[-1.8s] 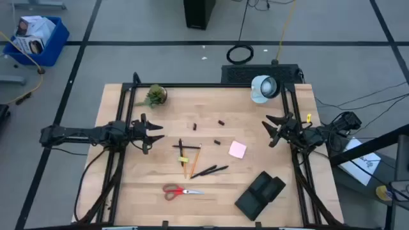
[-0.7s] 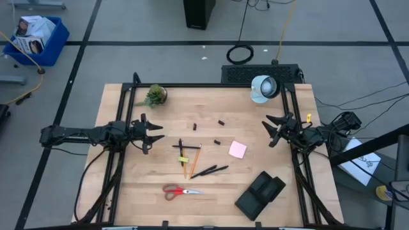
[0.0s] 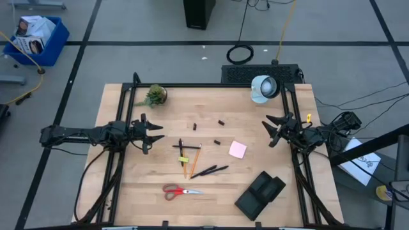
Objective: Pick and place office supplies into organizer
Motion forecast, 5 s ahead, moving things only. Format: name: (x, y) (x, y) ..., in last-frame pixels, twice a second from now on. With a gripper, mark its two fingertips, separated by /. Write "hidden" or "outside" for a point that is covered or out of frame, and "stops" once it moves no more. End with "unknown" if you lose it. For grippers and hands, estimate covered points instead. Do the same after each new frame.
robot's left gripper: (164, 128)/(165, 136) (164, 128)/(165, 136) (162, 122)/(164, 130) (162, 119)/(163, 125) (159, 114)/(161, 119) stops
robot's right gripper: (261, 123)/(265, 118) (260, 128)/(261, 123) (255, 137)/(256, 131) (242, 144)/(243, 137) (217, 135)/(220, 129) (220, 127)/(223, 121) (224, 120)/(227, 114) (220, 123)/(224, 118) (219, 122)/(222, 117) stops

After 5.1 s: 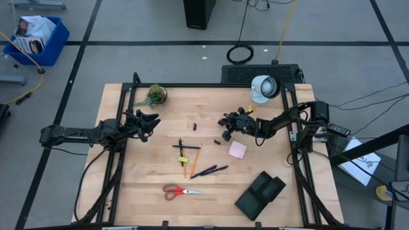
black binder clip: (221, 123) (220, 124) (223, 132) (231, 142) (240, 161) (251, 173) (258, 178) (261, 180) stops
robot's right gripper: (220, 119)/(220, 119) (220, 121)/(220, 121) (221, 128)/(221, 127) (230, 139)/(230, 139) (238, 158)/(238, 157) (247, 170)/(247, 170) (257, 175)/(257, 175) (259, 175)/(259, 175) (259, 176)/(259, 174) (246, 164)/(246, 161) (231, 148)/(233, 144)

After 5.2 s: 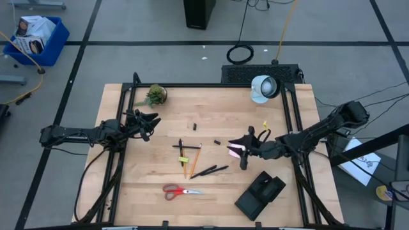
black binder clip: (217, 142) (217, 142) (217, 142) (217, 142) (217, 142) (217, 142) (217, 142) (217, 142) (221, 155) (239, 167) (254, 175)
robot's right gripper: (226, 145)/(228, 141) (220, 141)/(221, 137) (217, 140)/(219, 136) (215, 142)/(217, 138) (216, 140)/(218, 137) (216, 141)/(218, 138) (217, 140)/(217, 139) (217, 140)/(217, 139) (221, 153)/(221, 152) (239, 164)/(239, 163) (253, 175)/(253, 175)

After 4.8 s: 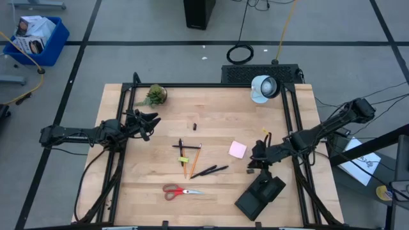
black binder clip: (251, 171) (259, 180) (259, 183) stops
robot's right gripper: (249, 168)/(249, 168) (257, 175)/(257, 175) (256, 180)/(256, 179) (255, 184)/(255, 181) (248, 174)/(246, 171) (242, 159)/(241, 155) (238, 160)/(239, 153) (240, 145)/(241, 140) (242, 154)/(241, 149) (243, 161)/(241, 156) (242, 160)/(240, 156)

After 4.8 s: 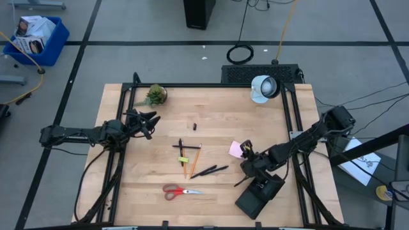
pink sticky note pad: (238, 149) (238, 149) (238, 149) (238, 150) (237, 152) (237, 153) (237, 153) (237, 153) (236, 151) (232, 153) (224, 160)
robot's right gripper: (243, 161)/(241, 156) (240, 158)/(238, 154) (239, 157)/(236, 153) (238, 157)/(236, 153) (239, 162)/(236, 158) (240, 163)/(238, 159) (243, 162)/(240, 158) (243, 159)/(240, 155) (240, 159)/(239, 157) (239, 154)/(239, 154) (228, 160)/(228, 160)

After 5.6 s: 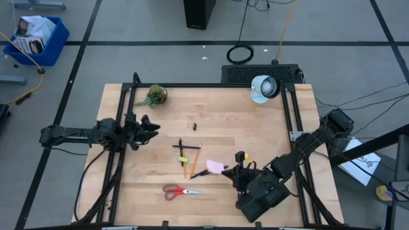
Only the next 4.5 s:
pink sticky note pad: (215, 167) (221, 183) (224, 188) (224, 182) (222, 183) (219, 181) (217, 180) (216, 180) stops
robot's left gripper: (161, 128)/(158, 133) (166, 133)/(164, 137) (168, 135)/(167, 140) (178, 141)/(176, 149) (197, 159)/(194, 169) (210, 170)/(207, 179) (213, 174)/(209, 184) (213, 174)/(209, 184) (217, 175)/(213, 185) (216, 176)/(214, 183)
robot's right gripper: (221, 174)/(221, 174) (228, 195)/(228, 195) (238, 195)/(238, 195) (231, 191)/(231, 191) (230, 187)/(230, 187) (228, 185)/(228, 185) (225, 183)/(225, 183) stops

